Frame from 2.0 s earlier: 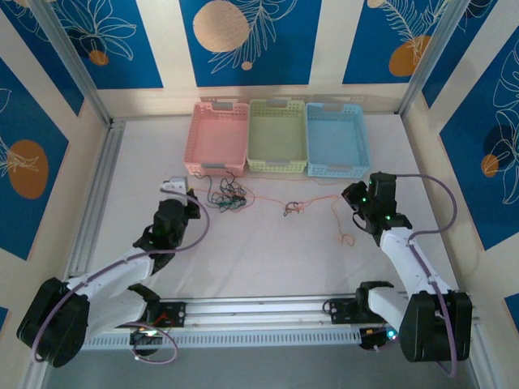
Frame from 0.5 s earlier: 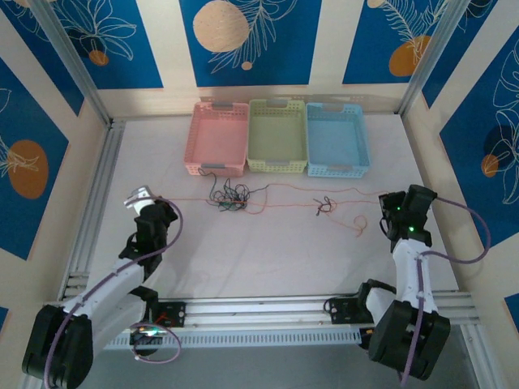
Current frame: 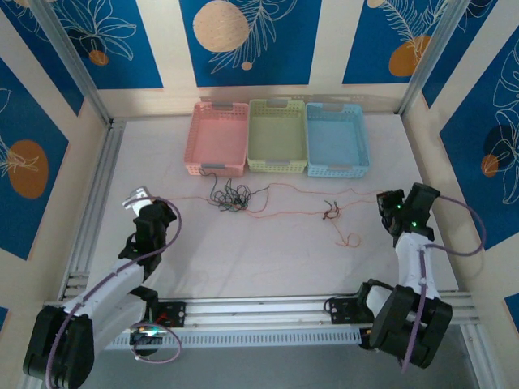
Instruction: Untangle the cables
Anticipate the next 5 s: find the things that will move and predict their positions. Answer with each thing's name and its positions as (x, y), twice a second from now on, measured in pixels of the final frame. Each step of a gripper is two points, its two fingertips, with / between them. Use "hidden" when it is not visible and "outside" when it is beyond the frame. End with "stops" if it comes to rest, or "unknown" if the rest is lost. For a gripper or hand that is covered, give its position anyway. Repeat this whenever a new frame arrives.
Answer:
thin orange cable: (259, 208) (250, 180) (262, 156) (243, 205) (249, 209) (255, 213) (258, 216) (257, 216) (252, 215) (236, 207) (218, 204)
long orange cable: (318, 199) (307, 161) (353, 113) (311, 202) (307, 203) (302, 205) (299, 206) (298, 206) (299, 205) (306, 203) (307, 204)
short black cable: (331, 211) (318, 165) (328, 132) (294, 191) (287, 197) (280, 202) (276, 205) (275, 204) (271, 200) (261, 193) (265, 198)
robot's left gripper: (155, 199)/(155, 198) (156, 200)/(156, 199) (157, 200)/(157, 200) (161, 202)/(162, 201) (166, 199)/(185, 193) (226, 185)/(243, 193) (258, 190)/(272, 207) (258, 203)/(267, 214) (255, 206)/(256, 206) (207, 192)/(208, 192) (165, 193)/(166, 193)
robot's right gripper: (380, 196)/(380, 196) (369, 120)/(369, 120) (397, 59)/(398, 60) (307, 141)/(307, 141) (277, 161)/(277, 162) (285, 169)/(285, 170) (289, 164)/(289, 164) (290, 164)/(290, 165) (292, 164)/(292, 164) (333, 177)/(333, 177) (339, 179)/(339, 180)

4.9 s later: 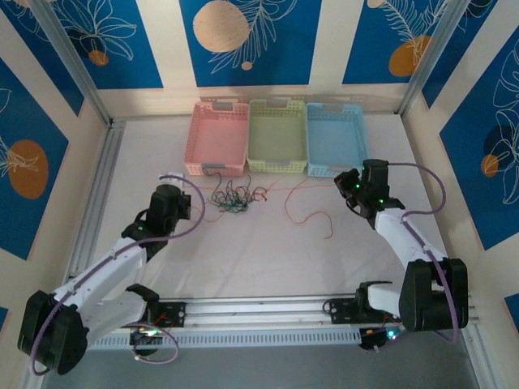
thin orange cable: (222, 203) (203, 208) (184, 213) (195, 171) (196, 170) (205, 181) (218, 193) (221, 198) (219, 200) (222, 205) (226, 206)
short black cable: (259, 194) (288, 210) (318, 226) (323, 224) stops
tangle of black and green cables: (230, 197) (226, 199) (223, 201) (222, 202) (220, 204) stops
robot's left gripper: (177, 191)/(178, 191) (148, 195)/(149, 195) (139, 199)/(140, 199) (169, 189)/(169, 189) (172, 152)/(173, 153) (181, 137)/(182, 137) (203, 152)/(203, 152) (204, 153)/(204, 154) (205, 161)/(206, 161) (212, 168)/(212, 168) (201, 167)/(213, 170)
robot's right gripper: (339, 179)/(339, 179) (342, 182)/(343, 183) (350, 186)/(350, 186) (333, 180)/(333, 181) (324, 184)/(324, 184) (320, 181)/(320, 182) (300, 173)/(310, 181) (255, 184)/(266, 178) (222, 223)/(232, 197) (218, 218)/(226, 197) (220, 209)/(220, 208)

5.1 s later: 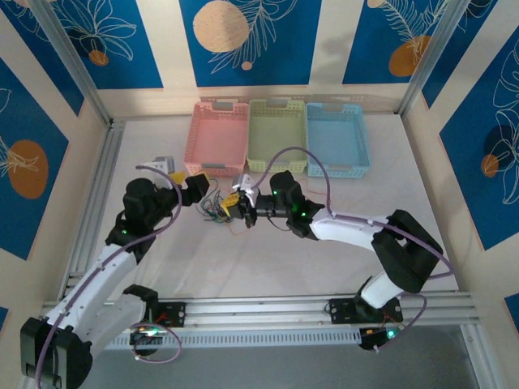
thin orange cable: (226, 206) (242, 203) (267, 149) (284, 119) (297, 106) (311, 92) (319, 94) (327, 95) (330, 96) (333, 86) (338, 66)
robot's left gripper: (186, 173)/(206, 173) (187, 180)/(208, 182) (173, 185)/(198, 184) (171, 197)/(197, 196) stops
robot's right gripper: (222, 204)/(223, 204) (251, 185)/(252, 185) (294, 129)/(294, 128) (277, 141)/(277, 140) (284, 111)/(285, 110) (319, 82)/(320, 81) (340, 99)/(340, 99) (337, 87)/(338, 87) (344, 79)/(345, 79) (344, 59)/(345, 60) (356, 55)/(356, 55)

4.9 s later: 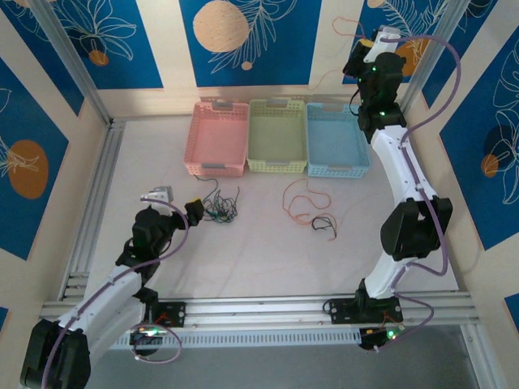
thin orange cable: (340, 50) (330, 130) (330, 140) (330, 143) stops
short black cable: (323, 224) (323, 224) (323, 224) (323, 224) (323, 224) (323, 224) (323, 214) (290, 190) (257, 193) (252, 198) (253, 198)
robot's left gripper: (172, 199)/(198, 198) (172, 199)/(198, 198) (172, 199)/(198, 198) (175, 200)/(200, 200) (183, 198)/(206, 200) (183, 197)/(207, 200) (184, 198)/(207, 200) (187, 196)/(210, 200) (204, 184)/(221, 193) (229, 184)/(242, 193) (241, 192)/(250, 201)
robot's right gripper: (361, 42)/(362, 42) (339, 98)/(340, 98) (336, 113)/(345, 116) (338, 124)/(349, 130) (320, 195)/(330, 202) (312, 213)/(323, 220) (319, 215)/(319, 215) (300, 175)/(300, 175) (255, 204)/(255, 203) (249, 209)/(249, 209) (250, 210)/(250, 210)

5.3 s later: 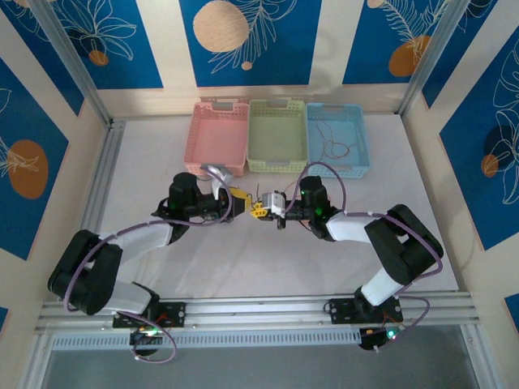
short black cable: (253, 198) (250, 196) (242, 193) (243, 194) (242, 194) (245, 196) (250, 199) (249, 197) (253, 193) (258, 187) (257, 184)
robot's left gripper: (248, 196)/(252, 200) (249, 195)/(249, 196) (239, 193)/(239, 194) (240, 195)/(240, 196) (240, 196)/(240, 196) (216, 176)/(236, 199) (222, 183)/(240, 201) (236, 190)/(246, 199) (244, 193)/(245, 194) (234, 195)/(234, 196) (226, 185)/(239, 202)
robot's right gripper: (251, 211)/(251, 210) (252, 212)/(252, 204) (265, 193)/(272, 175) (248, 190)/(253, 174) (243, 187)/(244, 184) (253, 192)/(253, 191) (256, 201)/(256, 201) (256, 201)/(256, 200) (259, 193)/(259, 192) (288, 166)/(288, 165) (292, 158)/(292, 158)

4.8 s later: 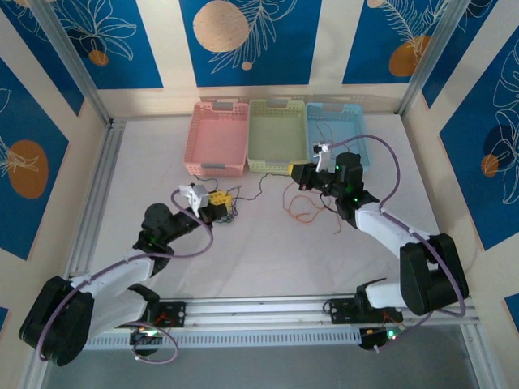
short black cable: (258, 186) (256, 179) (256, 182) (256, 186) (255, 190) (259, 187) (255, 189) (261, 156) (267, 122) (281, 129) (275, 131)
robot's left gripper: (230, 195)/(231, 197) (221, 180)/(240, 202) (229, 187)/(245, 209) (232, 182)/(244, 198) (240, 186)/(240, 187) (211, 181)/(212, 182) (198, 185)/(201, 186) (170, 184)/(198, 183) (173, 187)/(201, 186) stops
robot's right gripper: (290, 166)/(291, 166) (284, 161)/(284, 161) (276, 171)/(277, 171) (274, 175)/(274, 175) (274, 174)/(274, 173) (304, 171)/(304, 171) (301, 175)/(301, 175) (331, 130)/(332, 130) (309, 111)/(310, 111) (311, 118)/(312, 118) (311, 116)/(311, 116)

